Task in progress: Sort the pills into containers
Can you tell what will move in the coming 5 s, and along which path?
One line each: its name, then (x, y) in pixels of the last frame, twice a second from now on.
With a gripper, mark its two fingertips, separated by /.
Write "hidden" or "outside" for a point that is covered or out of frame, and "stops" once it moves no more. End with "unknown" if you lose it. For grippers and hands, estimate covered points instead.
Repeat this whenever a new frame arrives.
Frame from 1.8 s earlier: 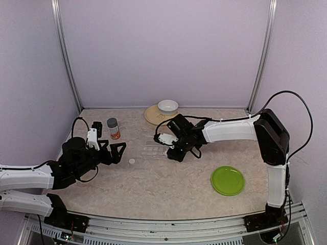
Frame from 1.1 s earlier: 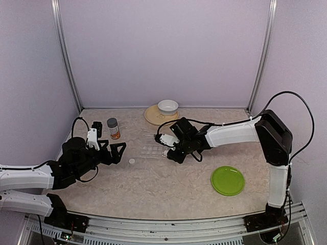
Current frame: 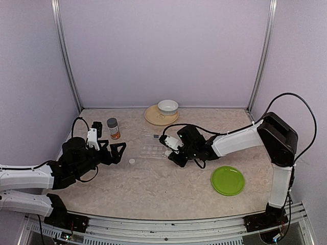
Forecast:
white pill bottle: (170, 153) (170, 151) (180, 141) (189, 133) (193, 132) (195, 135) (197, 138) (197, 139) (197, 139) stops
robot's left gripper: (108, 141)/(125, 144) (108, 142)/(125, 145) (109, 143)/(126, 146) (111, 145)/(127, 149) (117, 149)/(133, 153) (127, 153)/(140, 156) (125, 156)/(137, 160) (126, 158)/(136, 161) (127, 160)/(136, 162) stops
robot's right gripper: (170, 157)/(174, 152) (169, 154)/(173, 149) (177, 144)/(182, 139) (186, 133)/(191, 128) (188, 145)/(192, 138) (189, 155)/(192, 147) (193, 144)/(197, 137) (194, 143)/(198, 136) (193, 144)/(197, 136) stops

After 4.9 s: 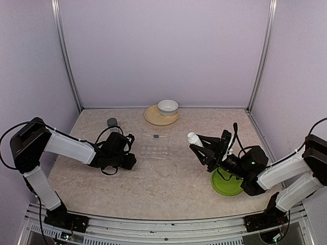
white pill bottle: (195, 140) (194, 141) (191, 151) (189, 162) (188, 173) (196, 184) (204, 186) (201, 175) (200, 168) (195, 165) (191, 157)
small white bottle cap: hidden hidden hidden hidden hidden (148, 154) (149, 155) (149, 154) (150, 154) (150, 153) (156, 154)
robot's left gripper: (129, 159)/(135, 161) (129, 160)/(136, 162) (130, 160)/(135, 161) (130, 157)/(135, 158) (139, 153)/(144, 155) (144, 151)/(148, 154) (145, 152)/(150, 154) (145, 151)/(150, 154) (145, 151)/(150, 153) (146, 150)/(150, 153) (150, 151)/(155, 154)
robot's right gripper: (191, 145)/(195, 137) (190, 146)/(194, 138) (189, 147)/(193, 139) (185, 166)/(187, 157) (186, 178)/(187, 168) (195, 189)/(193, 179) (206, 191)/(202, 182) (200, 175)/(196, 166) (199, 170)/(196, 162) (197, 172)/(191, 165) (193, 161)/(188, 154)

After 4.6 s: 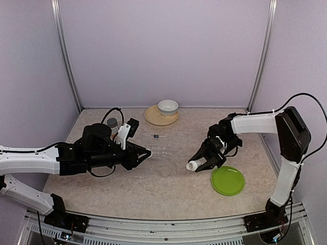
white pill bottle: (194, 165) (190, 154) (189, 152) (189, 151) (189, 150) (190, 150) (191, 149) (192, 149) (191, 146) (190, 144) (190, 144)
small white bottle cap: (150, 153) (158, 155) (169, 151) (178, 152) (183, 149) (185, 149) (187, 149) (188, 148) (187, 146) (184, 143) (184, 142)
robot's left gripper: (146, 150)/(150, 153) (154, 152)/(158, 154) (165, 148)/(170, 150) (173, 148)/(178, 149) (178, 147)/(182, 148) (180, 146)/(184, 147) (181, 145)/(186, 146) (182, 146)/(187, 147) (182, 146)/(188, 147) (175, 152)/(185, 157) (173, 137)/(185, 143)
robot's right gripper: (196, 170)/(191, 162) (192, 159)/(187, 152) (192, 156)/(187, 150) (192, 154)/(186, 150) (192, 154)/(186, 149) (192, 154)/(187, 149) (193, 153)/(188, 148) (193, 152)/(188, 148) (192, 149)/(187, 145) stops

